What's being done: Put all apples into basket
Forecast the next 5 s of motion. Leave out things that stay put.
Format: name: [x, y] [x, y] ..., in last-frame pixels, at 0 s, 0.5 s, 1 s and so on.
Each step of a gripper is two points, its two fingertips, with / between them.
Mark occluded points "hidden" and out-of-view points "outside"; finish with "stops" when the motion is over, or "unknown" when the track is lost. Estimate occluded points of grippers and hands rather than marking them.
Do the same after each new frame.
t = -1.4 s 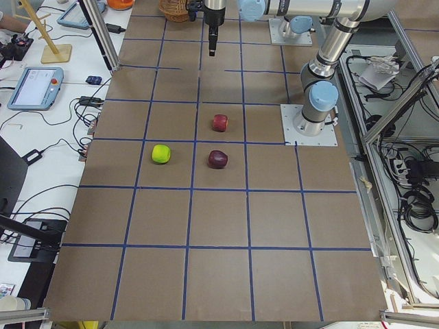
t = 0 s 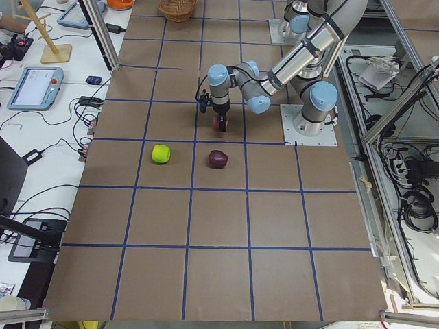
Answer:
red apple: [219, 123] [218, 123] [202, 87] [196, 70] [194, 63] stops
robot's left gripper: [224, 131]/[224, 116] [218, 129]/[219, 117] [204, 97]/[204, 86] [197, 71]/[196, 60] [198, 72]/[197, 60] [187, 69]/[184, 56] [190, 91]/[188, 76] [197, 133]/[200, 117] [205, 159]/[210, 142] [214, 169]/[220, 152] [216, 166]/[220, 152]
robot's right gripper: outside outside outside outside outside outside [200, 21]/[200, 12] [198, 52]/[198, 43] [199, 64]/[198, 54] [196, 70]/[196, 61] [194, 68]/[194, 61]

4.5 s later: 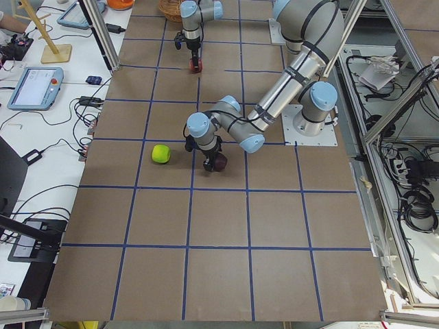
dark purple apple: [217, 161] [219, 159] [212, 131] [204, 99] [196, 68] [197, 65] [200, 68] hidden hidden hidden hidden
robot's left gripper: [214, 169]/[220, 152] [216, 167]/[221, 152] [204, 144]/[206, 130] [192, 96]/[190, 83] [191, 69]/[189, 58] [201, 74]/[199, 62] [192, 67]/[188, 53] [175, 76]/[172, 61] [162, 120]/[166, 105] [156, 156]/[164, 140] [156, 161]/[164, 146]
robot's right gripper: [196, 70]/[196, 61] [194, 69]/[194, 61] [182, 39]/[184, 33] outside outside outside outside outside [179, 20]/[179, 12] [190, 55]/[191, 46] [195, 65]/[197, 56]

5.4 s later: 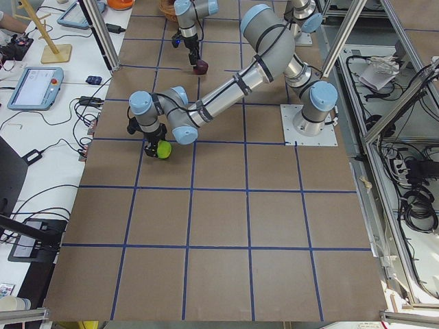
dark purple apple: [200, 67] hidden hidden hidden hidden hidden hidden hidden [169, 5] stops
green apple: [162, 149] [170, 115] [178, 81] [184, 74] [190, 67] [195, 62] stops
robot's left gripper: [156, 156]/[164, 142] [161, 118]/[167, 106] [175, 88]/[177, 76] [185, 71]/[184, 60] [195, 65]/[194, 54] [200, 62]/[199, 51] [211, 51]/[209, 40] [217, 51]/[218, 39] [216, 50]/[216, 37] stops
robot's right gripper: [195, 69]/[198, 60] [197, 71]/[199, 62] [193, 65]/[195, 58] [176, 24]/[181, 18] outside outside outside outside [183, 30]/[185, 21] [193, 55]/[193, 45] [196, 66]/[195, 56]

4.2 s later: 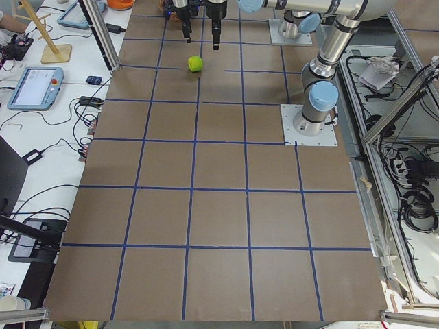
robot's right gripper: [188, 42]/[189, 32] [195, 60]/[195, 50] [194, 69]/[194, 59] [194, 73]/[193, 63] [193, 69]/[192, 60] [194, 71]/[194, 61] [192, 72]/[192, 63] [182, 52]/[184, 44] [171, 5]/outside outside outside

